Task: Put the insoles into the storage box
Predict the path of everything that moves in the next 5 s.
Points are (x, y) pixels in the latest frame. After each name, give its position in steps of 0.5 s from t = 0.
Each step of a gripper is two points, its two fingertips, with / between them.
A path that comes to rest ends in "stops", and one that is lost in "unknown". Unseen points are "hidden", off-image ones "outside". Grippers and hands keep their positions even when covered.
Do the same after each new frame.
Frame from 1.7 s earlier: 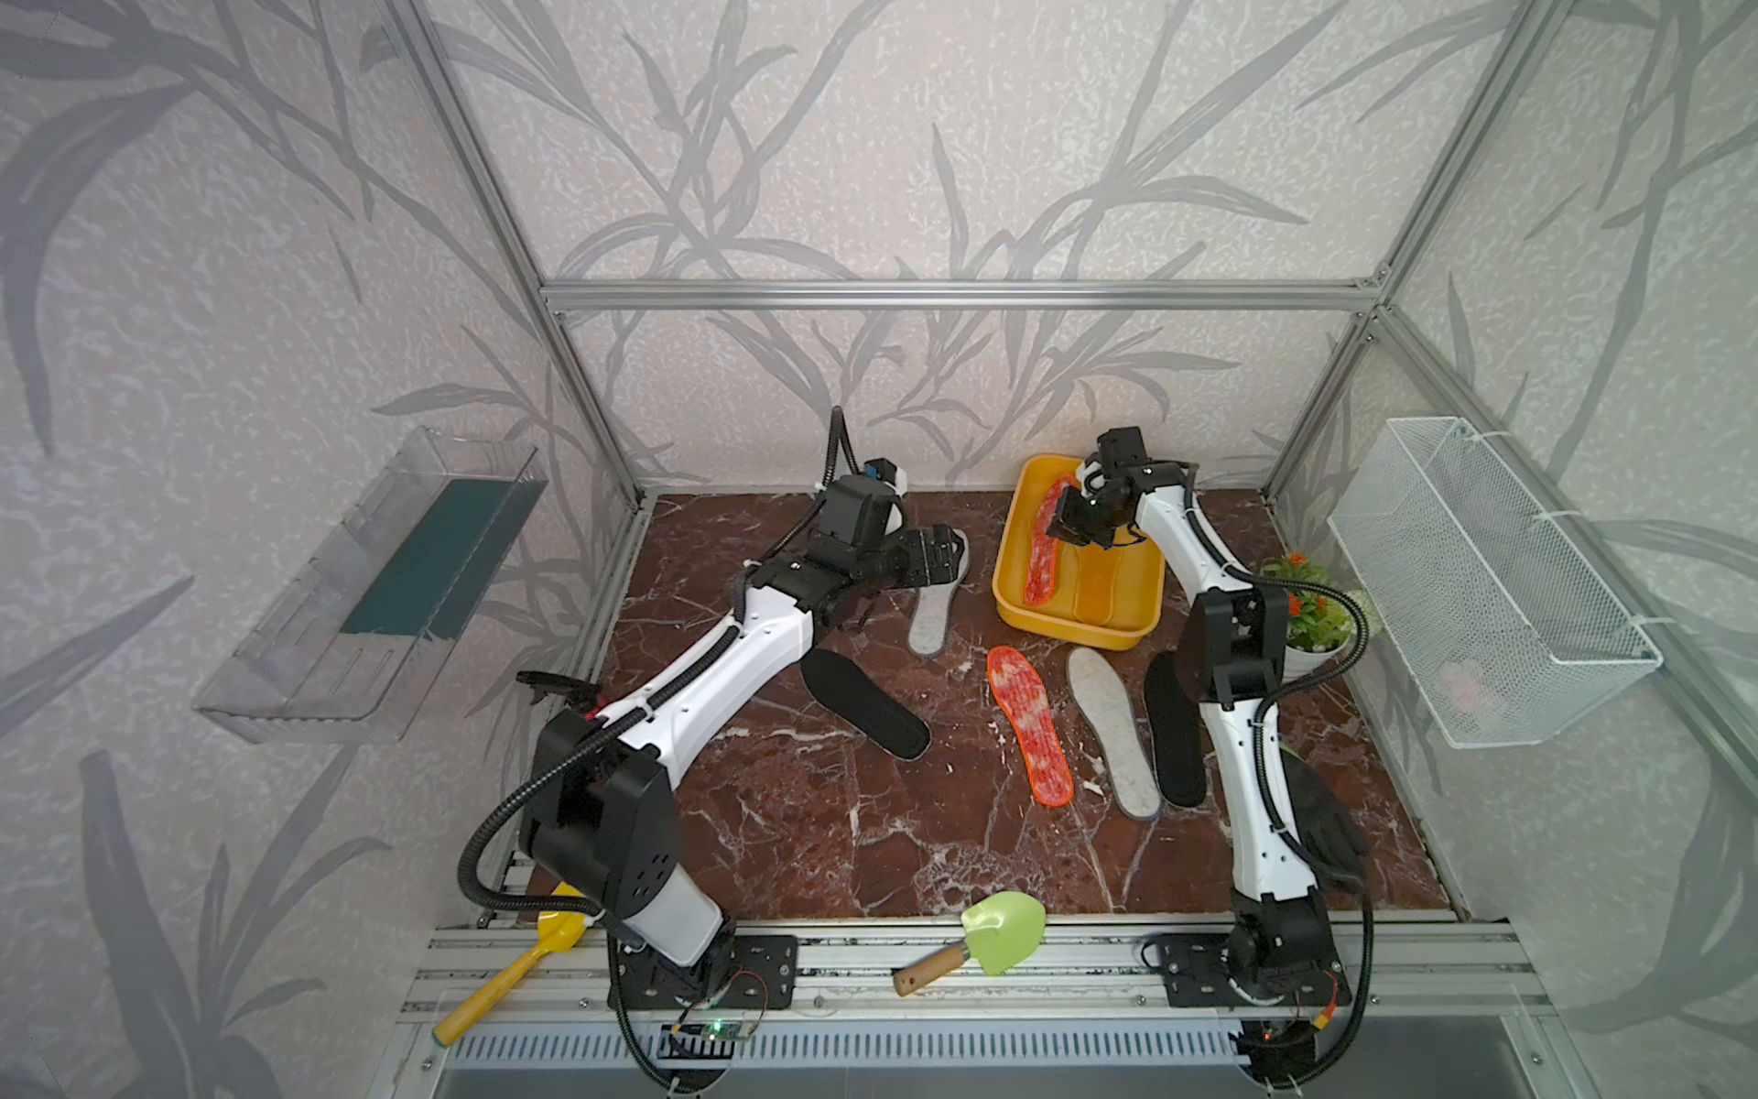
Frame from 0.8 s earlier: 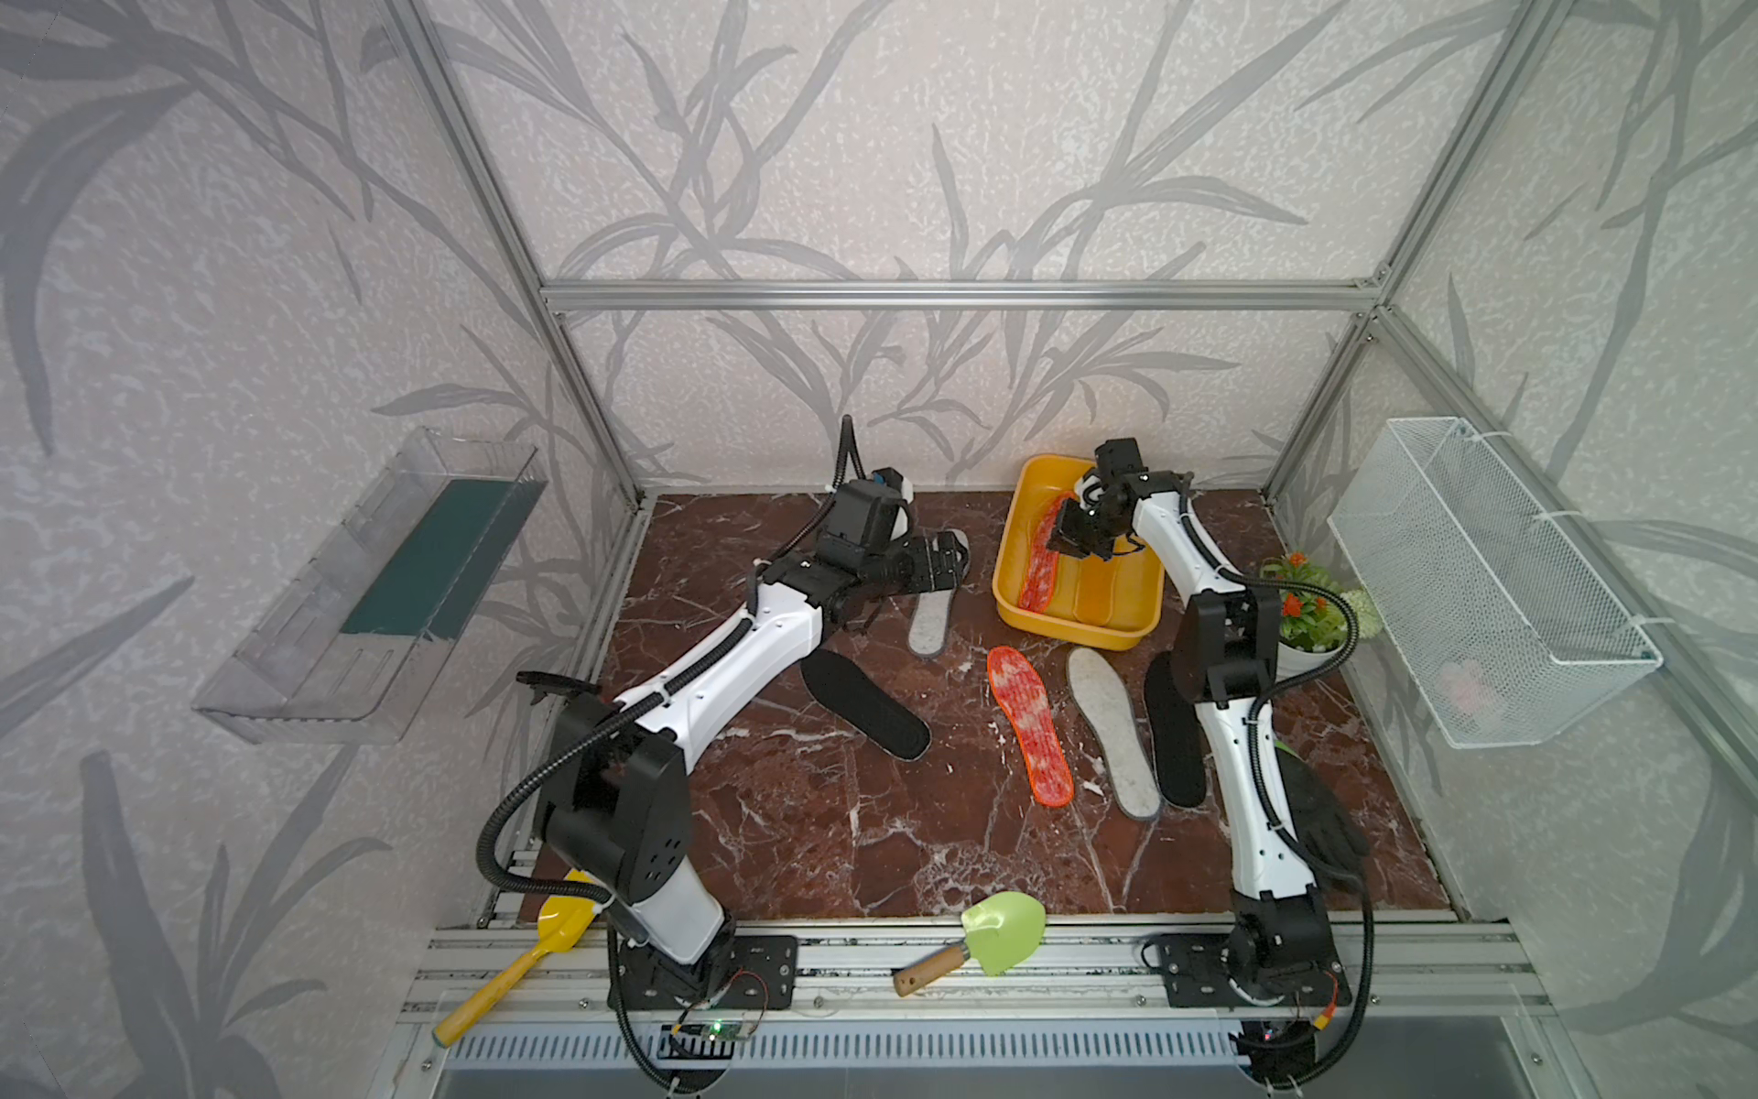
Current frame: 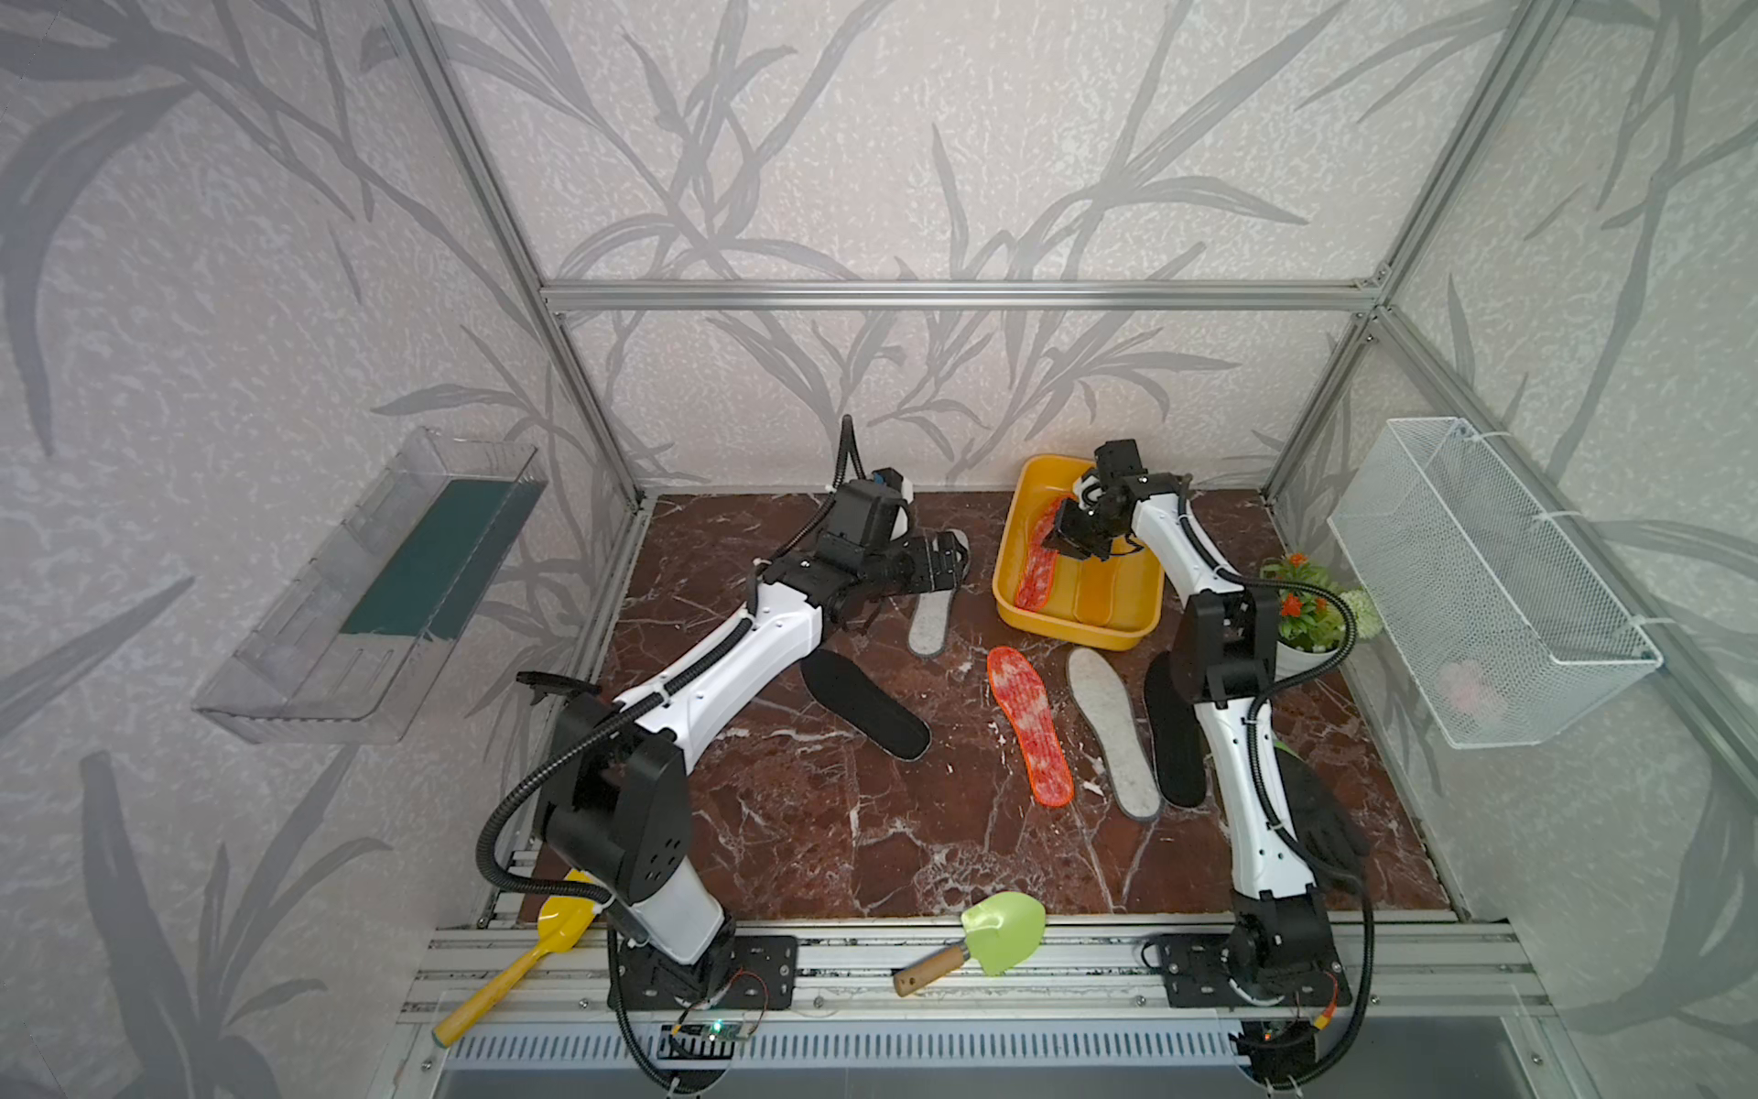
robot's left gripper: (908, 564)/(967, 556) (908, 565)/(968, 557) (910, 568)/(969, 560) (911, 569)/(970, 561) (910, 572)/(969, 563) (910, 573)/(969, 565) (909, 578)/(970, 569) (946, 656)/(1005, 653) (971, 700)/(1026, 698) (967, 709)/(1020, 709) (938, 710)/(989, 718)
robot's right gripper: (1043, 542)/(1051, 547) (1042, 544)/(1059, 554) (1046, 549)/(1067, 561) (1050, 546)/(1073, 557) (1044, 544)/(1068, 556) (1035, 542)/(1058, 554) (1036, 537)/(1059, 548) (1082, 521)/(1108, 532) (1108, 602)/(1132, 614) (1104, 654)/(1126, 667) (1102, 700)/(1124, 714)

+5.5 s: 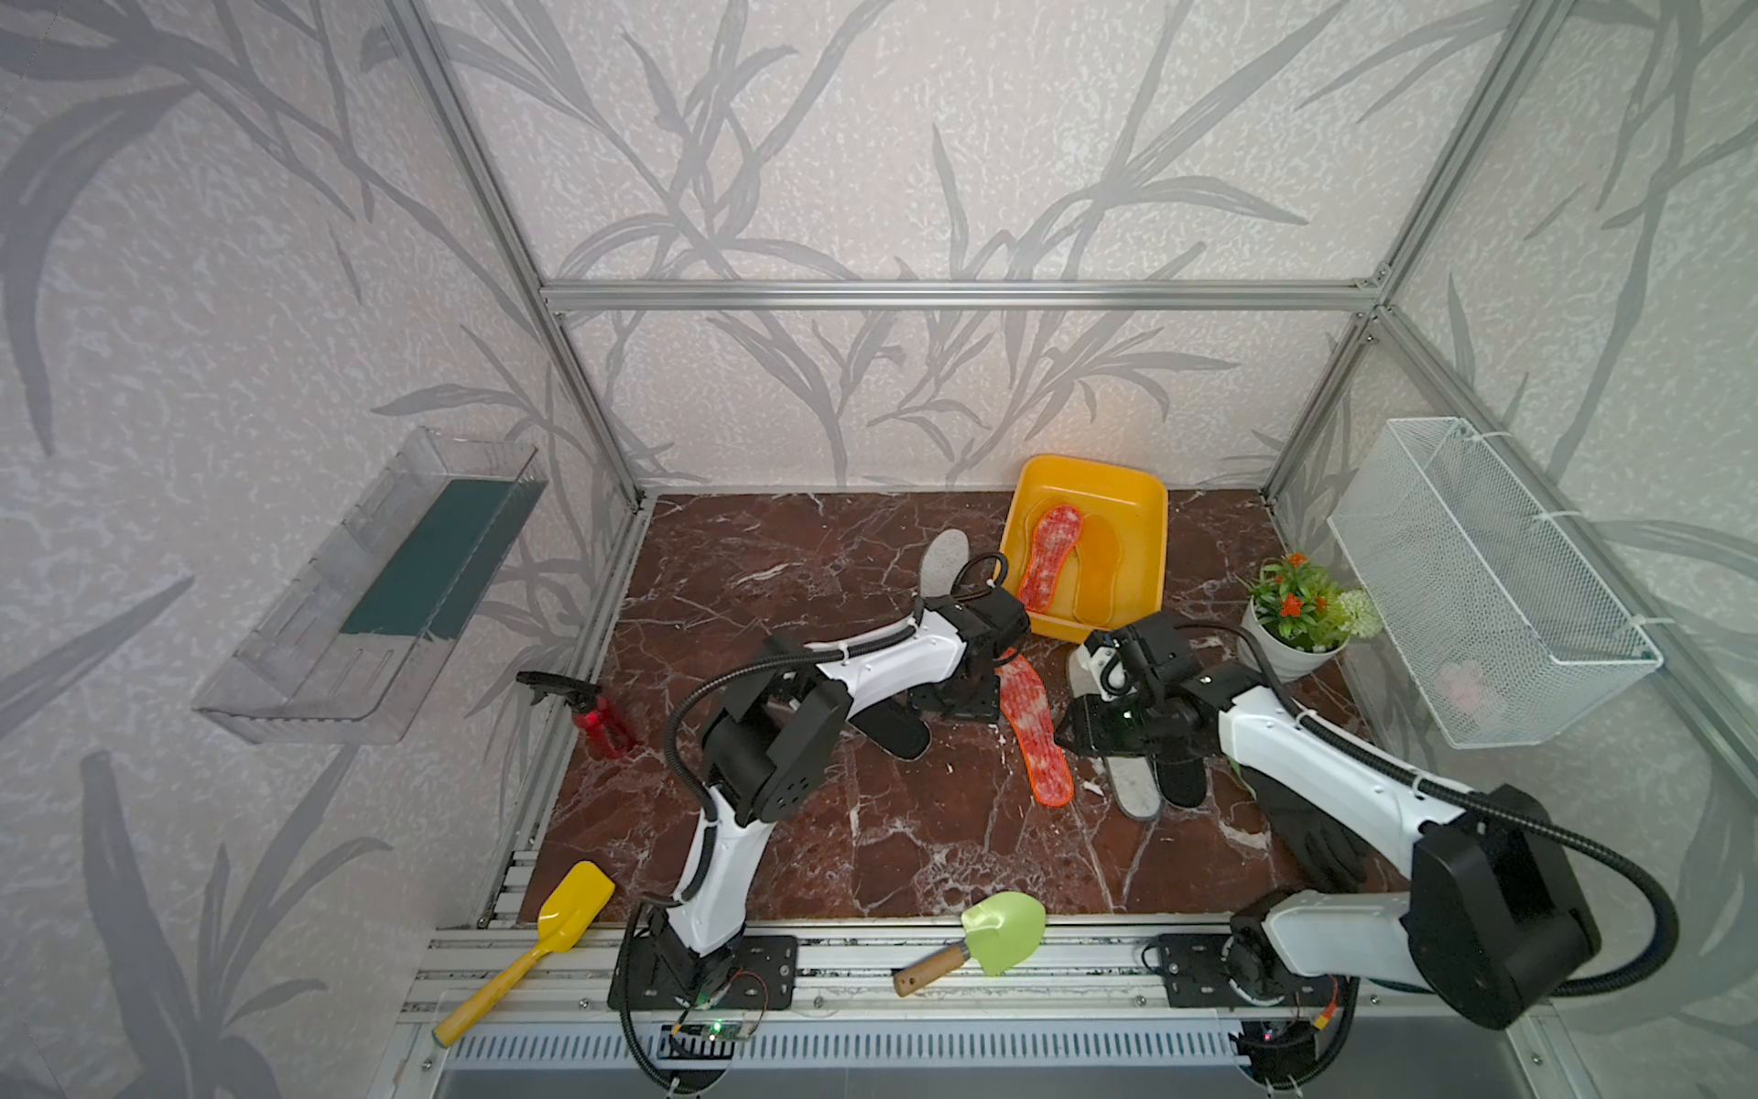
red patterned insole: (1030, 725) (1030, 725) (1030, 724) (1030, 724) (1030, 723) (1030, 723) (1028, 711) (1065, 619) (1090, 540) (1102, 530) (1106, 545)
robot's left gripper: (925, 709)/(978, 714) (906, 662)/(962, 657) (884, 664)/(940, 655) (883, 665)/(938, 656) (883, 663)/(937, 654) (881, 664)/(934, 655) (878, 661)/(931, 651) (851, 642)/(903, 628) (847, 614)/(899, 600) stops
robot's right gripper: (1055, 739)/(1084, 740) (1036, 738)/(1068, 733) (1034, 738)/(1060, 733) (1039, 737)/(1051, 734) (1045, 735)/(1046, 735) (1044, 735)/(1046, 735) (1045, 726)/(1046, 726) (1048, 645)/(1050, 645) (1109, 532)/(1111, 533) (1115, 550)/(1117, 551) (1114, 562)/(1115, 562)

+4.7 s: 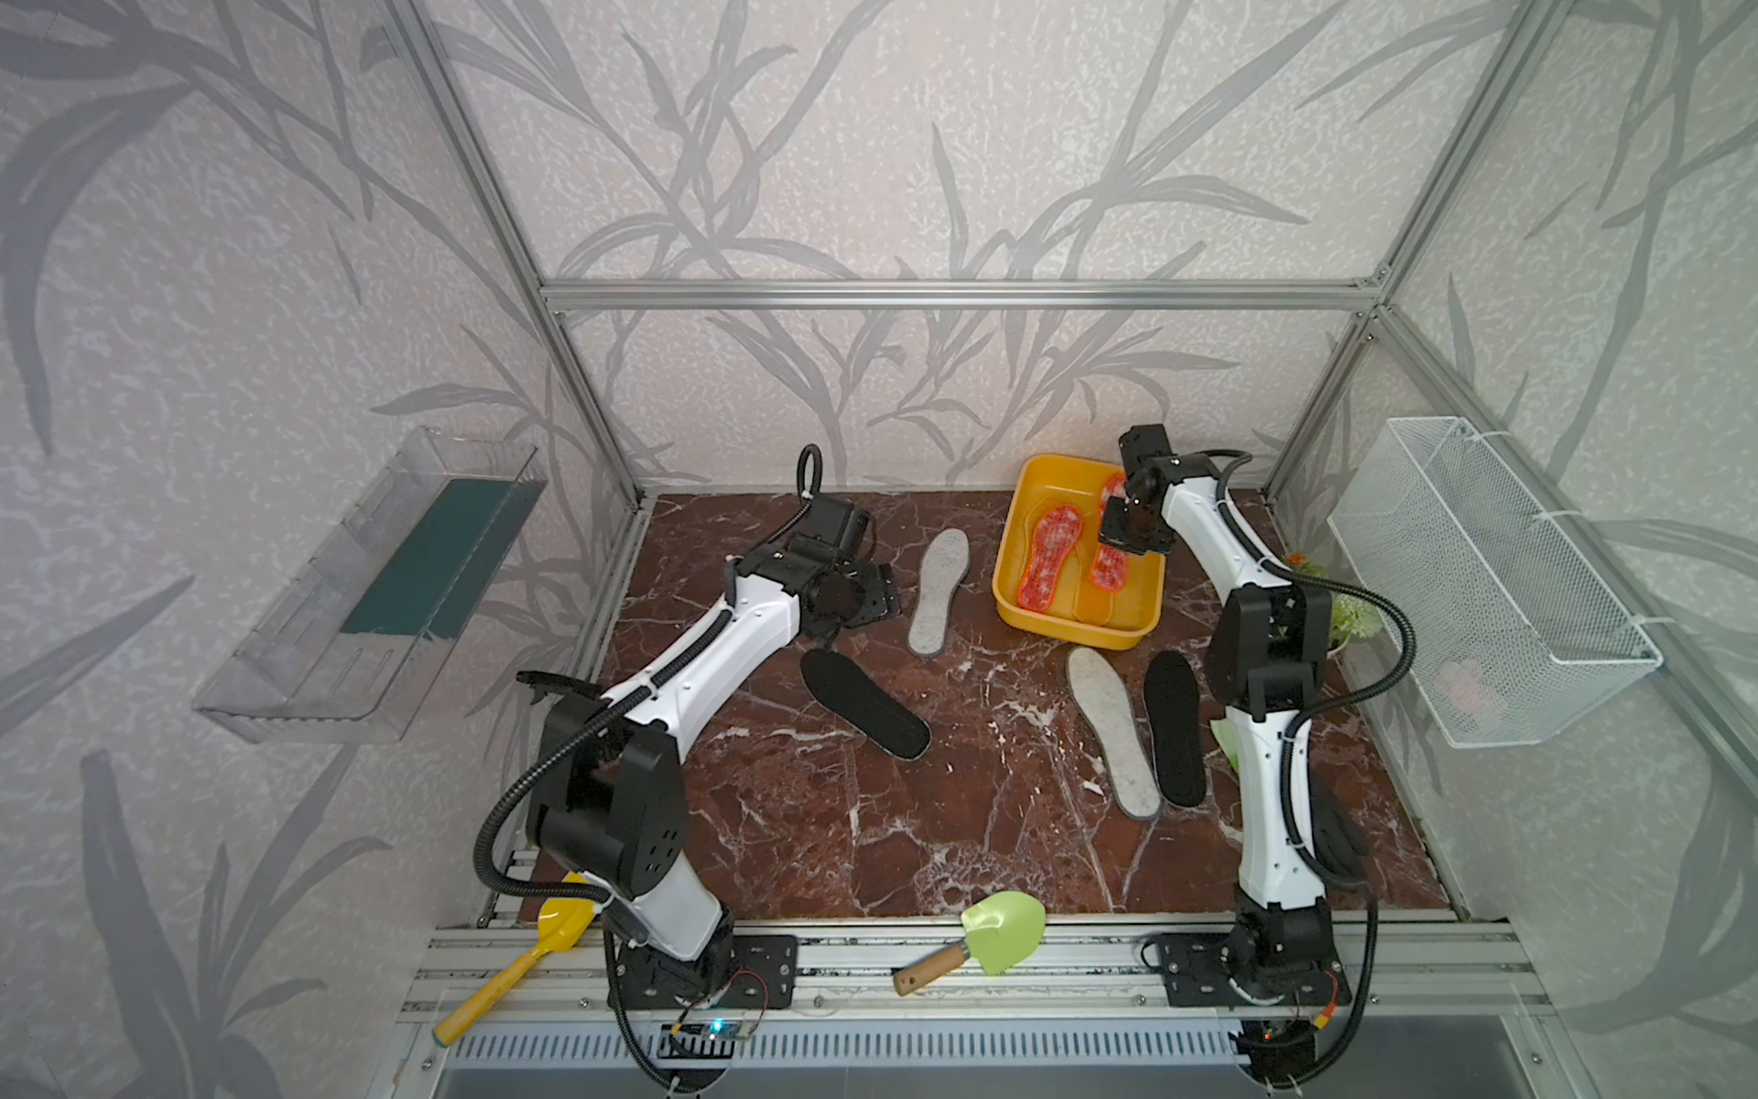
robot's left gripper: (840, 615)/(892, 600) (840, 615)/(892, 599) (839, 615)/(893, 599) (839, 611)/(896, 594) (841, 609)/(899, 592) (849, 608)/(909, 592) (880, 593)/(936, 581) (893, 600)/(939, 590) (906, 608)/(946, 601) (909, 614)/(944, 611) (908, 616)/(931, 615)
robot's right gripper: (1121, 545)/(1122, 546) (1113, 567)/(1115, 568) (1110, 564)/(1118, 566) (1104, 565)/(1125, 570) (1099, 554)/(1125, 560) (1093, 529)/(1121, 536) (1101, 536)/(1128, 544) (1104, 581)/(1132, 589) (1097, 603)/(1123, 611) stops

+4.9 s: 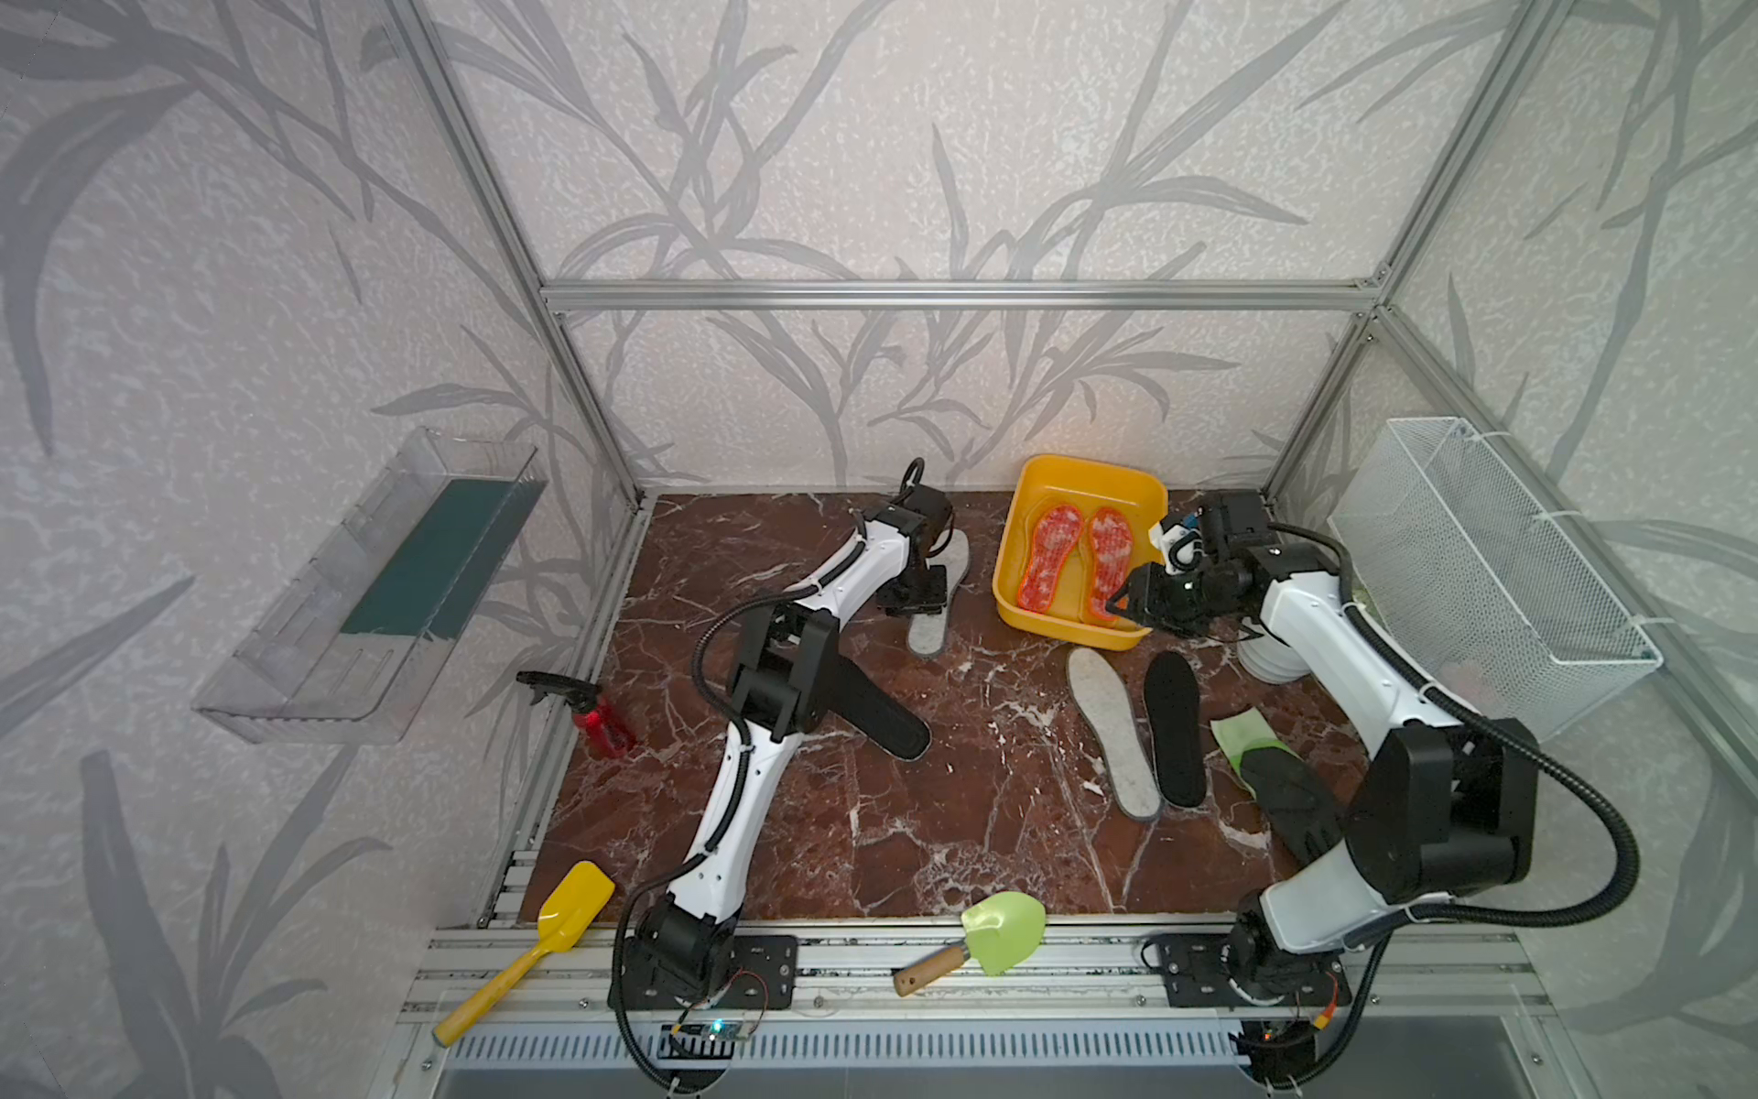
light grey insole: (939, 591) (937, 591) (937, 586) (933, 591) (919, 579) (939, 534) (1031, 532) (1031, 525) (1025, 530) (1043, 517) (1081, 499)
robot's left gripper: (909, 616)/(933, 615) (912, 618)/(933, 620) (924, 622)/(931, 623) (928, 623)/(929, 623) (908, 623)/(908, 623) (921, 562)/(922, 562) (1016, 564)/(1017, 564) (1016, 560)/(1017, 560) (1013, 561)/(1014, 562) (990, 558)/(1023, 566) (897, 557)/(951, 557)
robot's right gripper: (1107, 607)/(1133, 617) (1108, 606)/(1133, 617) (1110, 605)/(1134, 616) (1112, 603)/(1137, 614) (1109, 601)/(1134, 613) (1093, 587)/(1113, 600) (1063, 537)/(1077, 550) (1052, 523)/(1064, 537) (1028, 532)/(1029, 534) (1034, 527)/(1034, 528) (1079, 503)/(1080, 504)

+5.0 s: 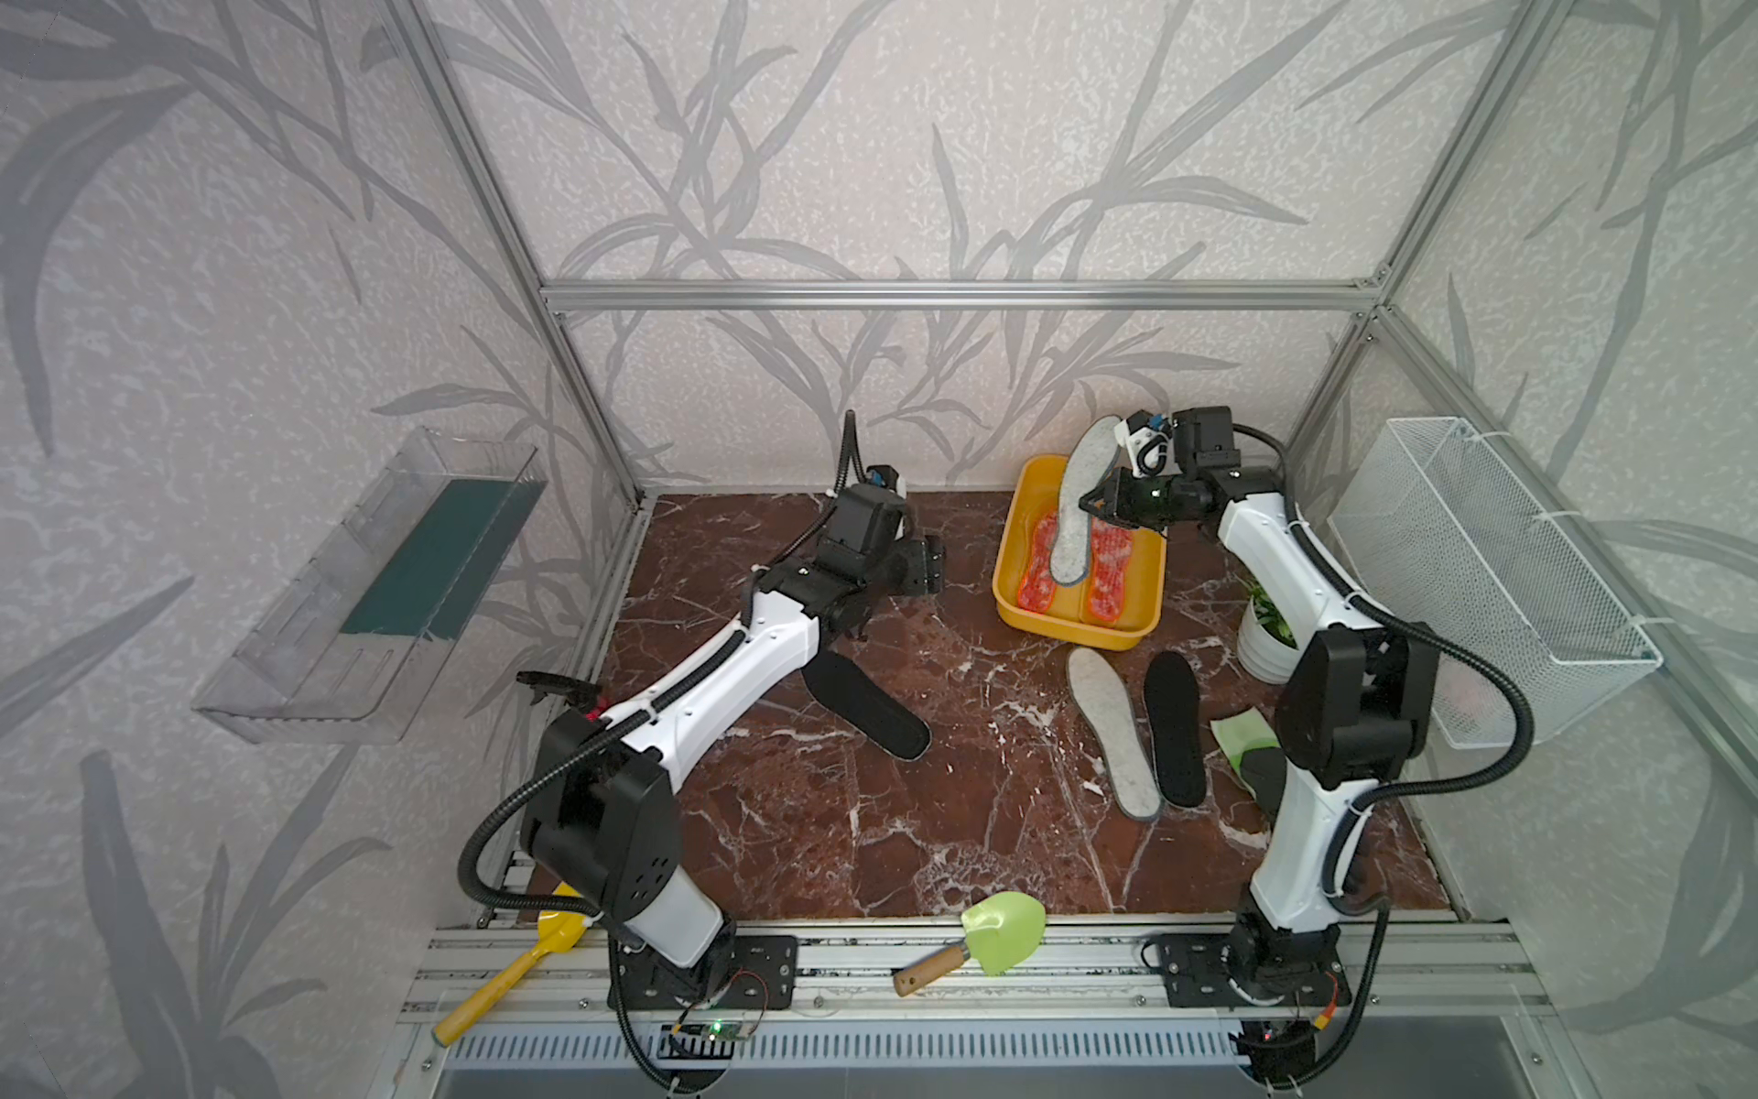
light grey insole: (1085, 497) (1063, 533) (1049, 522) (1044, 536) (1042, 540) (1041, 547) (1047, 550) (1051, 553) stops
robot's right gripper: (1079, 503)/(1080, 504) (1059, 535)/(1061, 535) (1046, 520)/(1047, 521) (1043, 536)/(1045, 536) (1044, 544)/(1045, 545) (1047, 549)/(1048, 550) (1054, 557)/(1056, 558) (1049, 555)/(1061, 562) stops

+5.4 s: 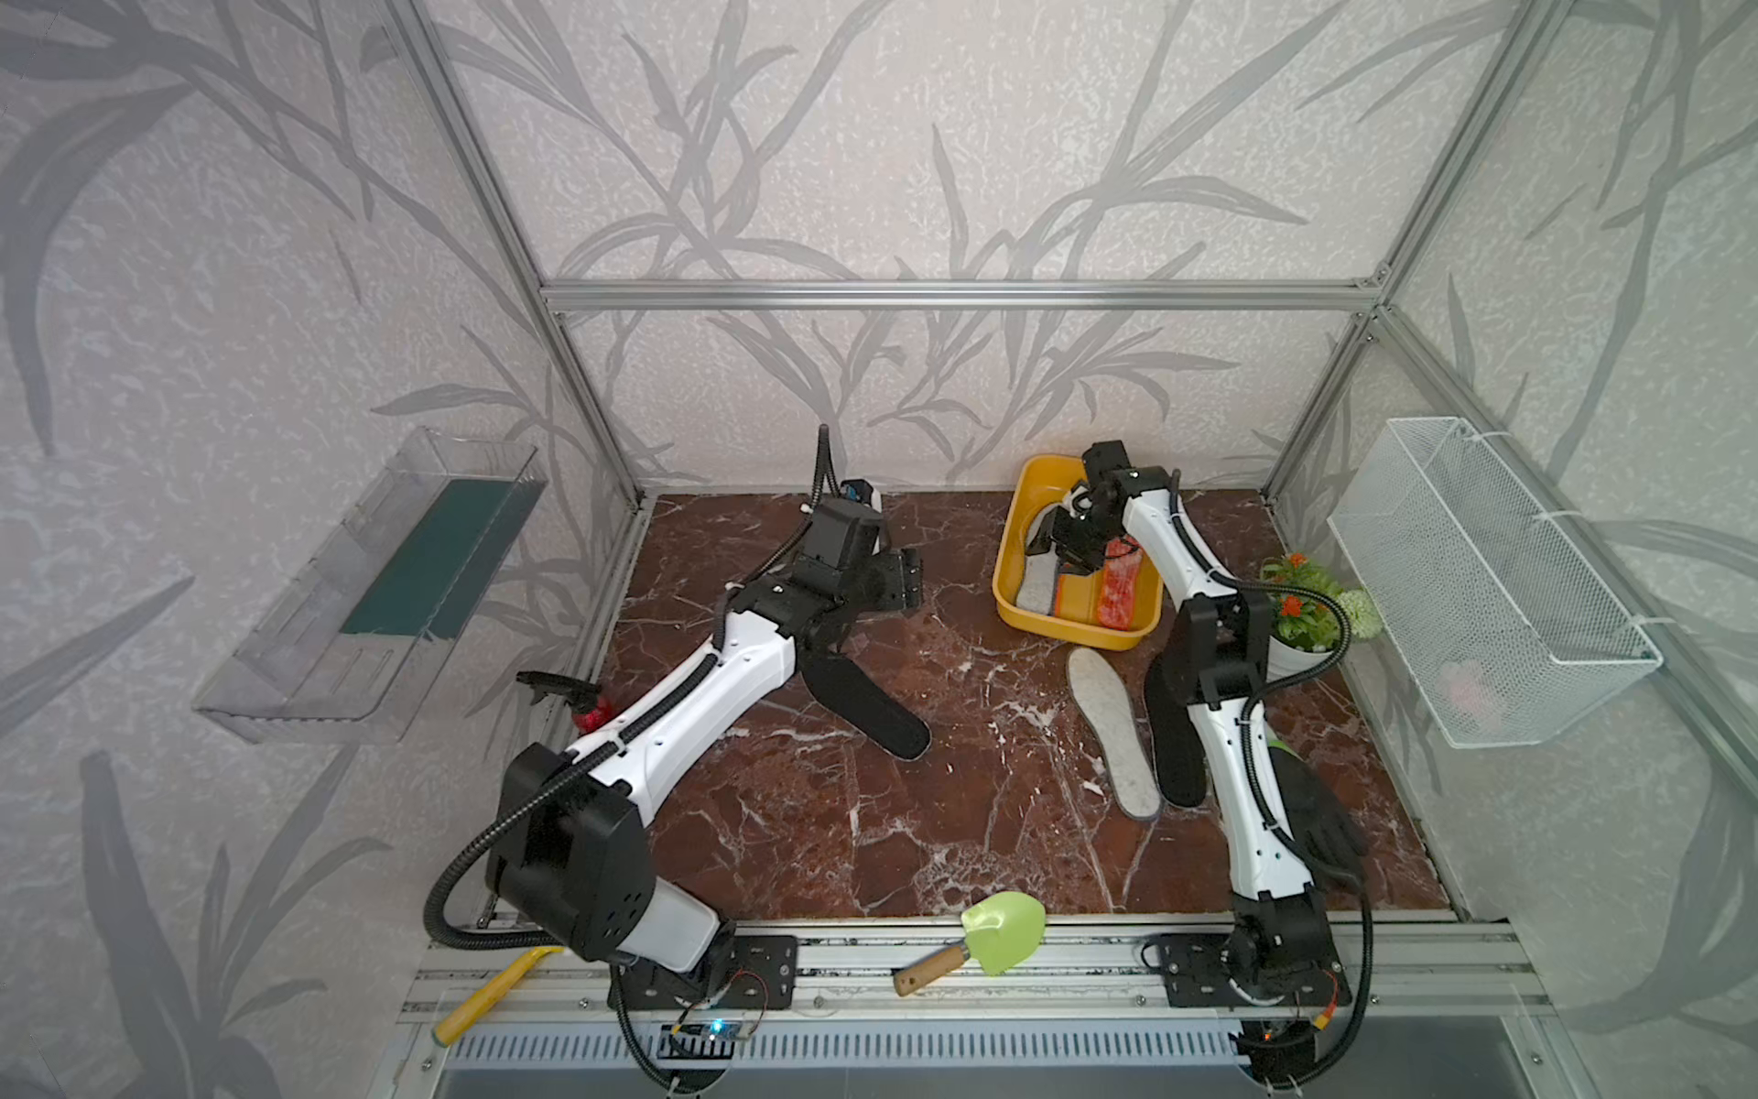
light grey insole: (1112, 731) (1112, 731) (1112, 731) (1112, 731) (1112, 731) (1112, 731) (1112, 731) (1112, 731) (1112, 731) (1085, 731) (1066, 731)
robot's right gripper: (1027, 553)/(1052, 568) (1030, 550)/(1055, 566) (1035, 547)/(1060, 564) (1035, 539)/(1058, 555) (1049, 529)/(1072, 545) (1065, 520)/(1090, 534) (1109, 597)/(1139, 607) (1097, 745)/(1134, 750) (1090, 757)/(1129, 759) (1040, 764)/(1077, 761) (1041, 751)/(1078, 748)

